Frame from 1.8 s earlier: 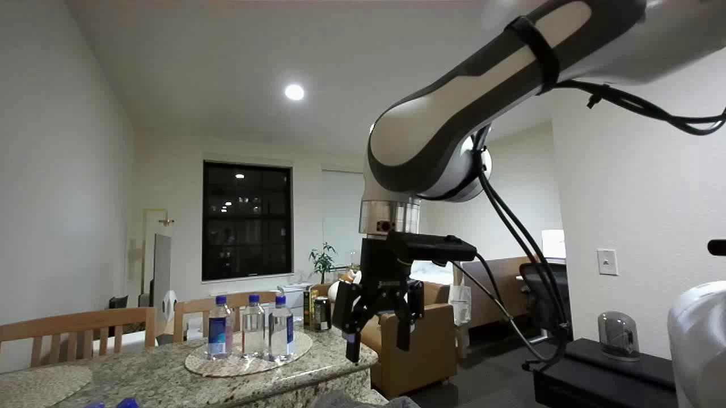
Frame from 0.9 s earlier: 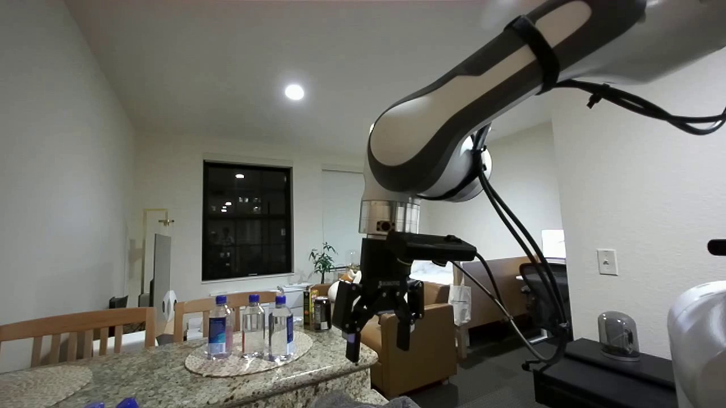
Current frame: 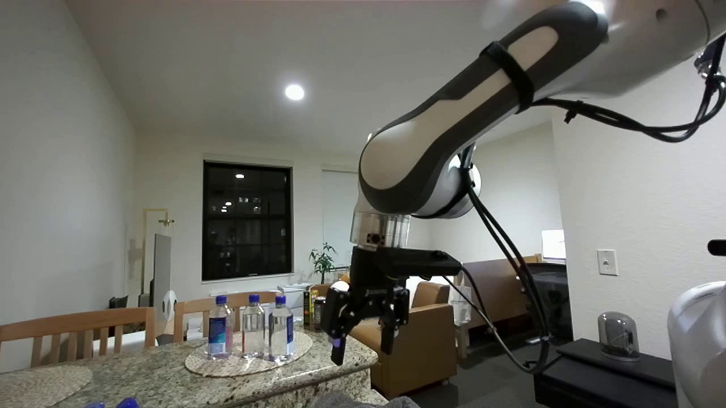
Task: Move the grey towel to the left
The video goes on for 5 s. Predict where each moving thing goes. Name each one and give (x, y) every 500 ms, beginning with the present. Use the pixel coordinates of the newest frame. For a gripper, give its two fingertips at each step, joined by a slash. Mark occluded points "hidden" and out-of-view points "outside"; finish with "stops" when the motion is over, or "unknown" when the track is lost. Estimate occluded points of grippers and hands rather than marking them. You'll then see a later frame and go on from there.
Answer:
gripper: (386, 352)/(340, 362) (363, 355)/(323, 364) (350, 353)/(316, 365) (361, 346)/(331, 358) (383, 341)/(355, 351) (405, 344)/(376, 354) (419, 360)/(390, 371) (428, 391)/(397, 403) (437, 371)/(409, 380) (440, 346)/(420, 351) (433, 354)/(407, 362)

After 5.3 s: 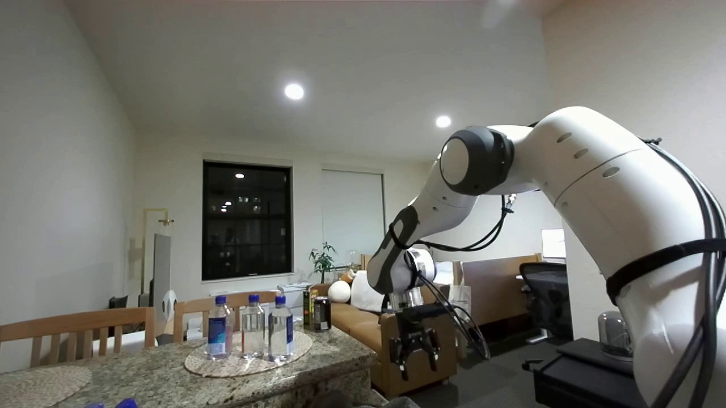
grey towel: (363, 402) (363, 402) (363, 402) (363, 402) (363, 402) (363, 402) (363, 402) (362, 403) (359, 402) (354, 395) (329, 388)
gripper: (434, 371)/(408, 380) outside outside (420, 402)/outside outside outside outside outside outside (341, 397)/(337, 398) (318, 390)/(313, 392)

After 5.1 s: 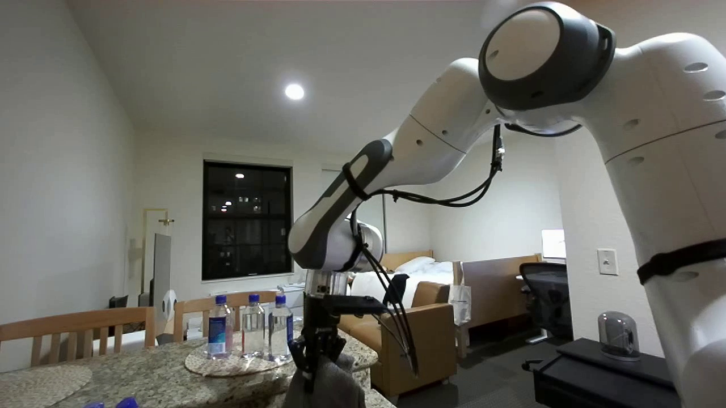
grey towel: (326, 388) (301, 386) (282, 389) (279, 400) hidden hidden hidden hidden hidden hidden hidden
gripper: (315, 391)/(311, 392) (291, 392)/(285, 394) (267, 407)/outside outside outside outside outside outside outside outside outside

